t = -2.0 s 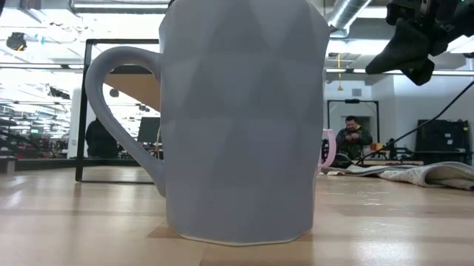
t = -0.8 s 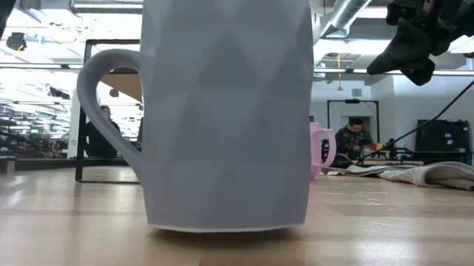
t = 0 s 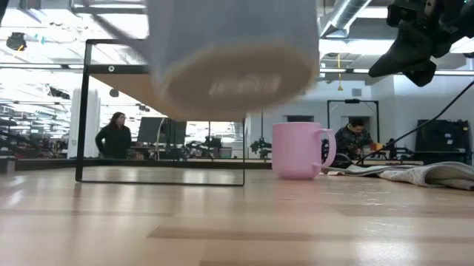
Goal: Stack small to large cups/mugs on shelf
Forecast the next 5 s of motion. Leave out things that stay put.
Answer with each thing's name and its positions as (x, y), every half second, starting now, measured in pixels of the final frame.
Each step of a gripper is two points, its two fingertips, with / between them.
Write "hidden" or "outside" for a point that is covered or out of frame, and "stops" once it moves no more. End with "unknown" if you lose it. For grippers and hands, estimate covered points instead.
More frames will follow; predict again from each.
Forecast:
gray faceted mug: (226, 22) hidden (220, 7) (201, 29) (196, 62) (195, 70) (195, 78) (194, 84) hidden hidden hidden
robot's left gripper: (231, 30)/(231, 28) outside (213, 3)/(213, 3) (196, 24)/(196, 23) (194, 61)/(194, 61) (192, 86)/(192, 86) (193, 86)/(196, 85) (194, 87)/(198, 83) (198, 58)/(203, 52) (214, 16)/(216, 3) outside
robot's right gripper: (371, 73)/(371, 75) (371, 74)/(371, 75) (366, 79)/(366, 80) (365, 83)/(365, 84) (365, 83)/(365, 84) (360, 87)/(361, 88) stops

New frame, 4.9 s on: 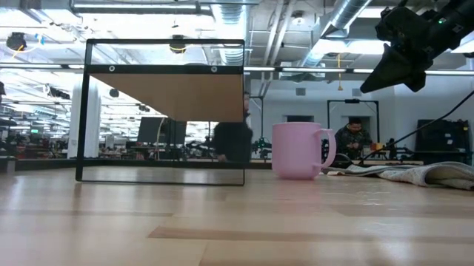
robot's left gripper: outside outside outside (162, 9)/outside (143, 10)/outside (144, 22)/outside (141, 25)/(129, 3) (141, 26)/(129, 4) (139, 33)/(128, 10) (137, 38)/(126, 16) (136, 42)/(125, 20)
robot's right gripper: (362, 90)/(362, 91) (354, 80)/(355, 82) (352, 76)/(352, 78) (349, 71)/(351, 76) (347, 70)/(351, 79) (344, 63)/(350, 81) (344, 59)/(350, 79) (337, 56)/(343, 76) (310, 84)/(322, 99) (301, 117)/(316, 126) (299, 139)/(312, 145)

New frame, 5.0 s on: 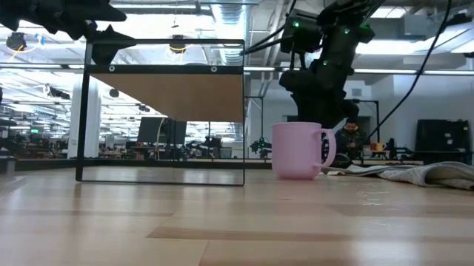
pink mug: (300, 151) (297, 147) (309, 148) (305, 111) (298, 70) (276, 49) (258, 45) (242, 50) (227, 55) (221, 57) (221, 57)
robot's left gripper: (136, 41)/(125, 19) (135, 44)/(124, 22) (135, 45)/(124, 23) (135, 45)/(124, 23) (135, 45)/(124, 23) (135, 45)/(124, 23) (133, 48)/(123, 26) stops
robot's right gripper: (300, 139)/(314, 145) (300, 136)/(301, 136) (311, 138)/(312, 138) (302, 98)/(302, 99) (299, 67)/(300, 67) (281, 44)/(282, 45) (250, 43)/(251, 44) (232, 44)/(233, 44) (224, 54)/(224, 55) stops

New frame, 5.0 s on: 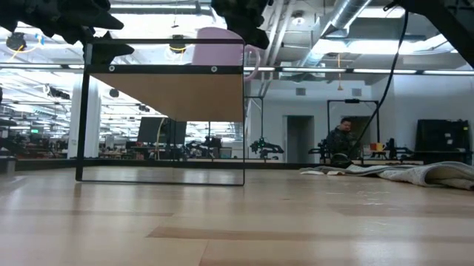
pink mug: (221, 57) (222, 58) (214, 55) (212, 55) (211, 54) (213, 55) (212, 57) (211, 57) (211, 57) (211, 57) (207, 57)
robot's right gripper: (224, 56)/(225, 56) (225, 56)/(226, 57) (220, 63)/(221, 64) (218, 62)/(220, 64) (217, 60)/(221, 66) (211, 55)/(217, 63) (203, 50)/(210, 59) (191, 40)/(198, 50) (199, 22)/(203, 29) (249, 37)/(249, 37) (243, 48)/(243, 48)

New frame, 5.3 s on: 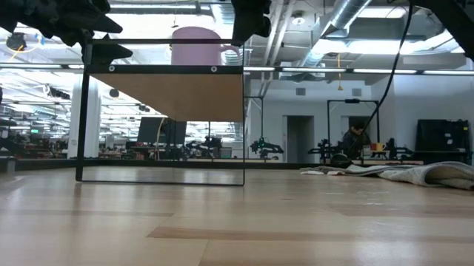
robot's left gripper: (131, 53)/(121, 32) (131, 53)/(121, 32) (131, 53)/(121, 32) (131, 54)/(122, 32) (131, 54)/(122, 33) (131, 54)/(122, 33) (138, 35)/(127, 12) (126, 12)/outside (118, 11)/outside (119, 15)/outside (121, 22)/outside
robot's right gripper: (234, 46)/(234, 46) (236, 47)/(236, 47) (244, 45)/(244, 45) (245, 46)/(245, 46) (242, 43)/(242, 43) (229, 36)/(229, 36) (232, 9)/(232, 9) outside outside (321, 42)/(321, 42) (313, 80)/(312, 80)

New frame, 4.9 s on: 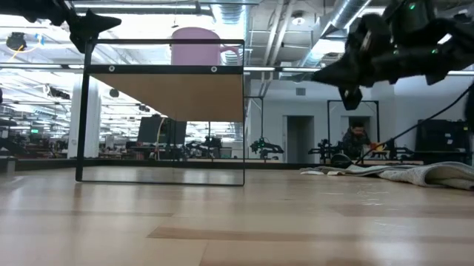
robot's left gripper: (121, 22)/outside (121, 23)/outside (120, 27)/(109, 4) (120, 26)/(109, 4) (120, 30)/(109, 7) (122, 19)/outside (123, 15)/outside outside outside (140, 7)/outside (156, 5)/(155, 4)
robot's right gripper: (313, 75)/(313, 75) (314, 89)/(314, 89) (321, 90)/(321, 90) (338, 97)/(338, 97) (344, 85)/(344, 85) (344, 82)/(344, 82) (339, 64)/(339, 64) (338, 68)/(337, 68) (337, 70)/(337, 70) (335, 85)/(335, 86) (334, 88)/(334, 89)

